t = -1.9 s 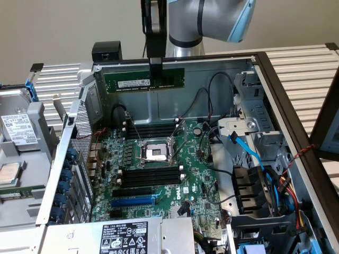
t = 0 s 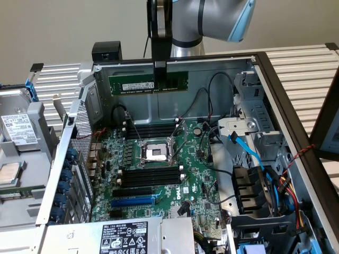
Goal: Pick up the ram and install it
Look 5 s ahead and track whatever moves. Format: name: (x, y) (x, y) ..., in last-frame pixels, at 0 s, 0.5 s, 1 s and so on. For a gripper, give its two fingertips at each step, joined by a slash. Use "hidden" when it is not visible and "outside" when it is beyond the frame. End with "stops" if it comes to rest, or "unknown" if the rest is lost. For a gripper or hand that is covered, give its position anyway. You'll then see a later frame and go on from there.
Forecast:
green RAM stick: (149, 84) (150, 88) (150, 93) (151, 97) (152, 101) (153, 106) (153, 110) (154, 114) (155, 117) (155, 122) (154, 127)
black robot gripper: (160, 88)/(160, 86) (161, 93)/(161, 90) (161, 97)/(161, 94) (162, 101)/(162, 99) (162, 106)/(162, 103) (163, 110)/(163, 107) (163, 114)/(163, 111) (164, 117)/(164, 115) (165, 121)/(165, 119) (165, 125)/(165, 123) (164, 130)/(164, 127)

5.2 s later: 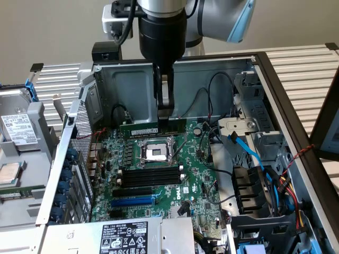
green RAM stick: (153, 129) (153, 133) (152, 137) (152, 142) (152, 146) (152, 151) (152, 155) (151, 159) (150, 163) (150, 167) (150, 168)
black robot gripper: (163, 132)/(163, 129) (162, 136)/(162, 133) (162, 140)/(162, 137) (161, 145)/(161, 142) (161, 149)/(161, 147) (161, 154)/(161, 152) (160, 158)/(160, 156) (160, 162)/(160, 160) (159, 166)/(159, 164) (159, 169)/(159, 167) (159, 171)/(159, 169)

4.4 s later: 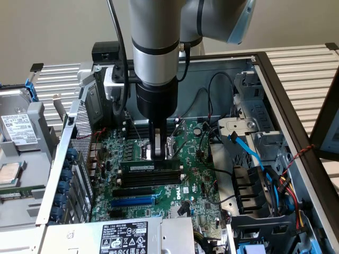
green RAM stick: (150, 166) (150, 168) (150, 170) (150, 171) stops
black robot gripper: (159, 169)/(159, 167) (159, 170)/(159, 168) (159, 172)/(159, 170) (158, 173)/(158, 171) (158, 174)/(158, 172) stops

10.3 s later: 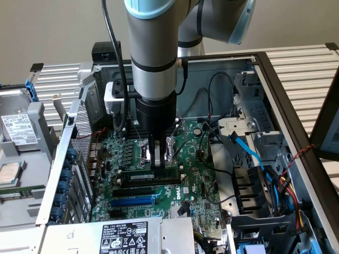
black robot gripper: (158, 178)/(158, 176) (158, 178)/(158, 176) (159, 179)/(158, 175) (159, 180)/(158, 173) (159, 180)/(158, 173) (159, 179)/(158, 172) (159, 177)/(158, 169) (158, 173)/(158, 166) (158, 169)/(157, 163) stops

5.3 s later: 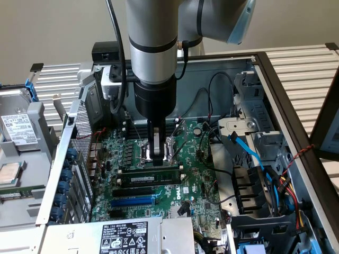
black robot gripper: (157, 166)/(157, 164) (157, 166)/(157, 164) (159, 167)/(159, 165) (161, 168)/(161, 166) (164, 170)/(164, 168) (167, 171)/(167, 169) (167, 173)/(167, 171) (167, 174)/(167, 172) (167, 175)/(167, 173) (167, 174)/(167, 172) (163, 170)/(163, 168)

